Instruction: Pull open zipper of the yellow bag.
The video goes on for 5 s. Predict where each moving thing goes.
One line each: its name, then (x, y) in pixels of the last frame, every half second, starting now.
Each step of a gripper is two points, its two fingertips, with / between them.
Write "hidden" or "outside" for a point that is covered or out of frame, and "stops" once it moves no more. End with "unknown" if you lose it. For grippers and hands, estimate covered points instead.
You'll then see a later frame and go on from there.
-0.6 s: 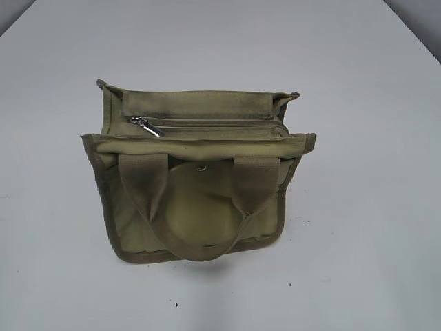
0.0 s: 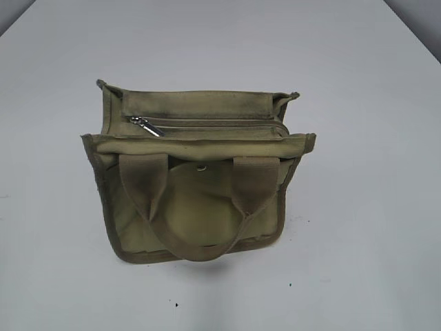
yellow-khaki canvas bag: (197, 172) (197, 172) (197, 172) (197, 172) (197, 172) (197, 172) (199, 171) (199, 168) (199, 168) (202, 168) (205, 165)
robot's left gripper: outside outside outside outside (68, 122)/(82, 104) (118, 115)/(132, 98) (147, 99)/(155, 87) (155, 87)/(156, 85) (155, 88)/(156, 87) (158, 89)/(159, 88) (159, 85)/(160, 84)
robot's right gripper: outside outside outside outside (398, 164)/(439, 141) (271, 117)/(300, 85) (179, 75)/(196, 50) (148, 107)/(161, 85) (154, 131)/(160, 119) (179, 132)/(179, 132) (322, 122)/(322, 121)

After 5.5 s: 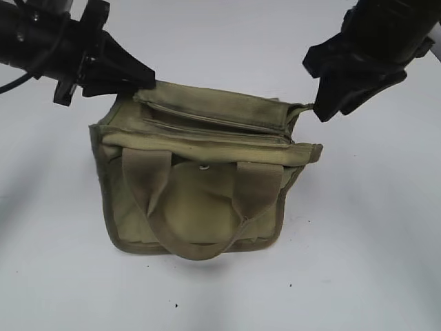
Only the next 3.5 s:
robot's left gripper: (156, 90)/(160, 84) (7, 41)/(27, 36) outside stops
robot's right gripper: (319, 120)/(336, 113) (409, 181)/outside outside outside stops

